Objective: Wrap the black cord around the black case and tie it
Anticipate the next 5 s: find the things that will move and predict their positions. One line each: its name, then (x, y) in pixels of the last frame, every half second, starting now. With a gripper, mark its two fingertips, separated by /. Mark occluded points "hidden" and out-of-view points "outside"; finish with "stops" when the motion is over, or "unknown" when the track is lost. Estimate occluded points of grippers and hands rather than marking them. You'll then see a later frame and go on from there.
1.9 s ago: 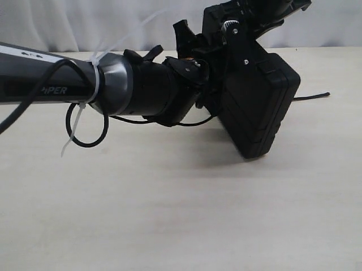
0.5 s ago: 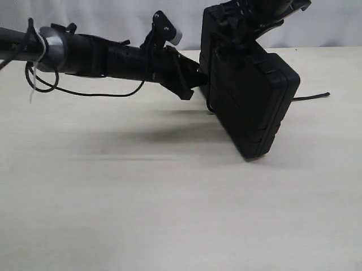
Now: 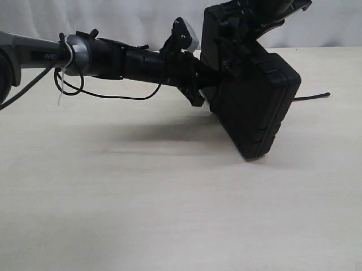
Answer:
robot's left gripper: (223, 80)/(223, 81) (217, 59)/(217, 60) (233, 62)/(233, 62) (227, 60)/(227, 60) (233, 51)/(233, 51) (240, 54)/(240, 54) (240, 54)/(240, 54) (243, 54)/(243, 54) (239, 42)/(239, 42) (243, 51)/(243, 51) (220, 44)/(220, 44)

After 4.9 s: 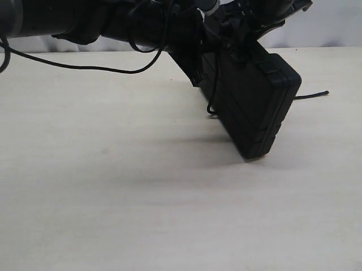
black case: (248, 85) (247, 85) (248, 85) (248, 85) (248, 85) (248, 85) (250, 85) (252, 85) (242, 86) (212, 101) (179, 130)
black cord: (256, 91) (256, 91) (256, 91) (256, 91) (256, 91) (256, 91) (256, 91) (257, 91) (254, 93) (237, 100) (212, 112)
robot's left gripper: (220, 43)/(220, 43) (220, 44)/(220, 44) (220, 45)/(220, 45) (220, 45)/(220, 45) (199, 39)/(199, 39) (171, 34)/(171, 34) (173, 34)/(173, 34) (172, 33)/(172, 33) (172, 33)/(172, 33) (159, 31)/(159, 31) (155, 94)/(157, 103)
robot's right gripper: (238, 42)/(250, 40) (234, 42)/(252, 39) (240, 33)/(258, 30) (240, 34)/(258, 31) (248, 23)/(250, 23) (236, 44)/(238, 44) (241, 52)/(243, 51) outside (276, 55)/(278, 55) (227, 63)/(229, 62) (245, 52)/(247, 52)

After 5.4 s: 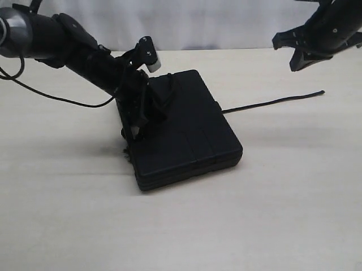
black cord: (212, 112) (218, 111) (220, 110) (220, 110) (220, 110) (216, 110) (212, 110) (208, 107) (208, 107) (204, 106) (198, 101)
robot's left gripper: (160, 102)/(165, 119) (181, 121)/(181, 124) (193, 107)/(193, 110) (192, 107)/(193, 109) (192, 106)/(192, 108) (192, 107)/(192, 109) (192, 107)/(192, 109) (187, 97)/(188, 99) (187, 96)/(187, 99) (186, 96)/(187, 98) (184, 91)/(185, 93)
robot's right gripper: (291, 68)/(293, 68) (287, 83)/(289, 83) (300, 100)/(317, 103) (295, 95)/(309, 106) (280, 92)/(285, 95) (250, 93)/(251, 93) (255, 104)/(256, 104) (267, 100)/(270, 101) (261, 108)/(276, 112) (252, 111)/(253, 110) (249, 98)/(251, 97)

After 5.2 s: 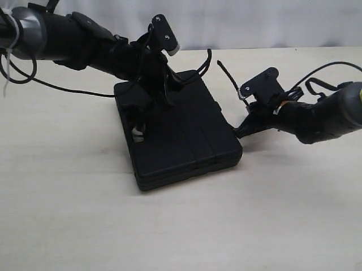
robot's left gripper: (181, 83)/(182, 85) (173, 80)/(174, 82) (174, 81)/(175, 83) (176, 79)/(178, 81) (184, 87)/(185, 89) (186, 89)/(187, 92) (188, 94)/(189, 96) (193, 100)/(193, 109) (190, 84)/(191, 114) (197, 74)/(199, 105) (191, 50)/(206, 74)
robot's right gripper: (248, 110)/(250, 109) (242, 114)/(244, 112) (235, 109)/(236, 107) (240, 111)/(241, 110) (240, 111)/(241, 109) (239, 109)/(240, 107) (234, 99)/(236, 98) (232, 91)/(233, 90) (226, 89)/(228, 88) stops

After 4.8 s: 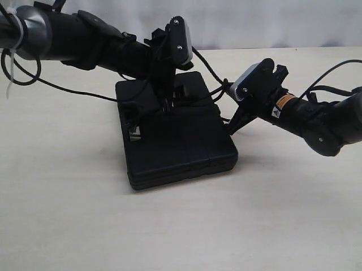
black cord: (196, 101) (196, 101) (195, 102) (195, 101) (196, 100) (194, 99) (194, 103) (194, 107) (194, 110) (194, 109) (194, 106)
robot's left gripper: (193, 65)/(198, 95) (191, 55)/(209, 74) (202, 61)/(216, 75) (210, 65)/(211, 66) (216, 58)/(217, 59) (225, 54)/(225, 54) (228, 53)/(229, 54) (225, 58)/(225, 59) (231, 45)/(231, 46) (232, 26)/(233, 27) (238, 13)/(239, 14)
robot's right gripper: (226, 89)/(228, 88) (226, 89)/(227, 88) (219, 91)/(220, 89) (218, 91)/(220, 89) (226, 80)/(242, 67) (226, 72)/(243, 63) (224, 89)/(239, 79) (219, 73)/(235, 62) (216, 102)/(230, 94) (218, 91)/(233, 82) (218, 81)/(233, 72)

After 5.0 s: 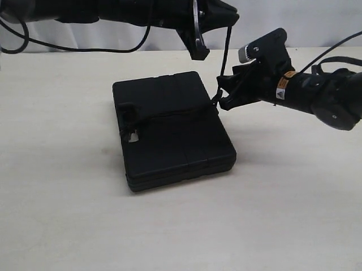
black case: (173, 132) (178, 136) (180, 136) (180, 136) (181, 136) (183, 136) (186, 135) (182, 133) (181, 133) stops
black cord: (194, 106) (201, 109) (203, 110) (203, 110) (204, 108) (218, 104) (223, 104) (227, 105) stops
robot's left gripper: (237, 15)/(237, 16) outside (241, 4)/(242, 5) (238, 17)/(238, 18) (219, 23)/(223, 55) (198, 84)/(196, 113) (191, 112)/(191, 113) (179, 110)/(179, 111) (177, 109)/(177, 111) (175, 94)/(177, 117) (177, 60)/(177, 61)
robot's right gripper: (218, 79)/(234, 70) (215, 96)/(230, 88) (216, 94)/(231, 85) (217, 82)/(222, 79) (224, 76)/(226, 75) (256, 76)/(258, 76) (259, 76)/(261, 76) (280, 93)/(282, 93) (338, 94)/outside (346, 90)/(348, 91) (332, 71)/(334, 71)

